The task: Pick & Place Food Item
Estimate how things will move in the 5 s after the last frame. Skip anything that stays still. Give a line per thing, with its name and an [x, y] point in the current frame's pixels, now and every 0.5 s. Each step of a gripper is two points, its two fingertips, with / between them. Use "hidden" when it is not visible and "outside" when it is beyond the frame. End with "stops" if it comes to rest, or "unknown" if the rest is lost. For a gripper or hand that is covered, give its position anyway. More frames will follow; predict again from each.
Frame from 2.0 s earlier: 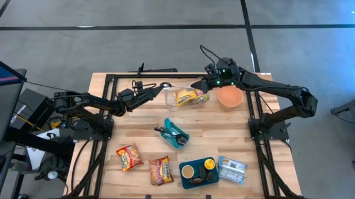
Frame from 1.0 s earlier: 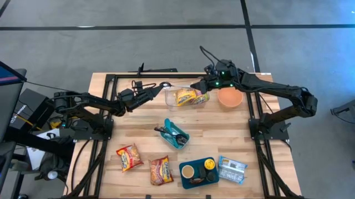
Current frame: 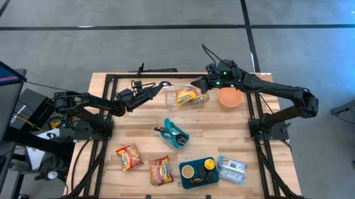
metal spoon: [176, 85] [176, 82] [175, 77] [180, 77] [182, 79] [183, 80] [183, 81] [183, 81] [183, 81] [186, 80] [193, 76]
robot's left gripper: [163, 85]/[163, 85] [162, 83]/[162, 83] [162, 79]/[162, 79] [166, 78]/[166, 78] [168, 80]/[168, 80] [169, 82]/[169, 82] [169, 83]/[169, 83] [169, 83]/[169, 83] [169, 83]/[169, 83] [171, 85]/[171, 85] [174, 94]/[175, 94]
robot's right gripper: [191, 83]/[192, 83] [209, 76]/[211, 76] [200, 84]/[200, 84] [193, 84]/[193, 83] [191, 85]/[192, 84] [192, 84]/[192, 83] [193, 82]/[193, 82] [194, 80]/[194, 80] [195, 79]/[195, 79] [197, 77]/[197, 77] [205, 73]/[205, 73]

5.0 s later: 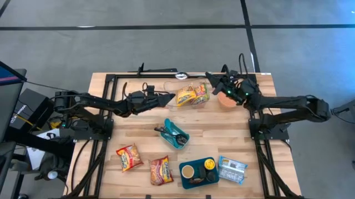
metal spoon: [193, 76] [199, 81] [202, 90] [193, 99] [184, 108] [175, 117] [177, 117] stops
robot's left gripper: [174, 94]/[175, 94] [176, 102]/[177, 103] [174, 98]/[175, 99] [173, 100]/[173, 103] [173, 107]/[173, 111] [178, 111]/[178, 114] [181, 112]/[181, 115] stops
robot's right gripper: [205, 73]/[205, 73] [214, 75]/[214, 75] [211, 82]/[211, 82] [195, 92]/[195, 92] [181, 103]/[181, 103] [176, 106]/[176, 106] [178, 107]/[178, 107] stops

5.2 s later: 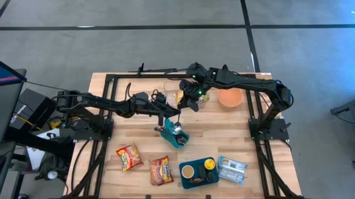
metal spoon: [179, 118] [179, 115] [180, 106] [178, 96] [177, 91] [177, 90] [176, 88] [176, 87] stops
robot's left gripper: [181, 113]/[181, 113] [181, 111]/[181, 111] [180, 99]/[180, 99] [178, 90]/[178, 90] [175, 83]/[175, 83] [175, 83]/[175, 83] stops
robot's right gripper: [178, 108]/[178, 106] [180, 101]/[180, 98] [187, 95]/[187, 91] [189, 99]/[189, 97] [186, 98]/[187, 97] [186, 97]/[187, 95] [185, 99]/[186, 97] [180, 101]/[181, 100] [181, 98]/[182, 98] stops

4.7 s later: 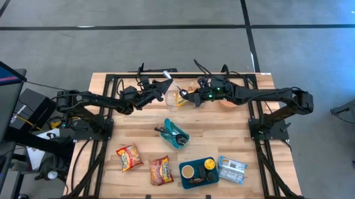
metal spoon: [175, 85] [176, 85] [176, 85] [176, 85] [176, 85] [176, 85] [181, 84] [186, 91] [185, 97] [185, 100] [185, 103]
robot's left gripper: [173, 80]/[173, 80] [173, 80]/[173, 80] [173, 80]/[173, 80] [173, 80]/[173, 80] [173, 80]/[173, 80] [174, 81]/[174, 81] [176, 86]/[176, 88] [171, 86]/[171, 88] [171, 91]/[172, 93] [172, 96]/[173, 98] [173, 97]/[173, 99]
robot's right gripper: [183, 96]/[183, 96] [183, 96]/[184, 95] [184, 95]/[185, 93] [185, 95]/[186, 95] [185, 95]/[185, 95] [185, 94]/[186, 94] [191, 93]/[191, 93] [198, 98]/[198, 98] [197, 103]/[197, 103] [198, 106]/[198, 106] [198, 109]/[198, 109]

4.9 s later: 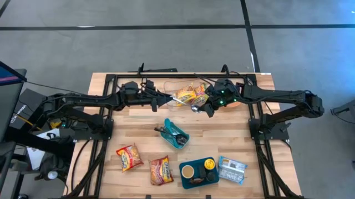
metal spoon: [185, 103] [185, 103] [186, 104] [186, 104] [186, 105] [187, 106] [185, 114] [177, 125] [172, 125] [172, 131] [171, 134]
robot's left gripper: [172, 97]/[173, 99] [175, 99]/[176, 101] [176, 99]/[176, 101] [176, 99]/[176, 100] [176, 99]/[176, 99] [176, 99]/[176, 99] [175, 105]/[175, 105] [168, 117]/[168, 117] [163, 118]/[163, 118] [162, 120]/[163, 120] [165, 124]/[165, 124]
robot's right gripper: [198, 109]/[198, 109] [198, 109]/[198, 109] [200, 110]/[200, 110] [200, 110]/[200, 110] [199, 110]/[200, 109] [201, 105]/[202, 103] [210, 98]/[211, 96] stops

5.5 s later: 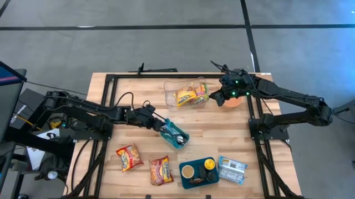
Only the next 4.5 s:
robot's left gripper: [164, 124]/[165, 124] [164, 124]/[165, 124] [163, 126]/[165, 127] [160, 128]/[162, 129] [158, 127]/[160, 129] [156, 124]/[158, 125] [164, 105]/[166, 107] [160, 91]/[162, 93] [165, 111]/[166, 112] [147, 137]/[147, 137]

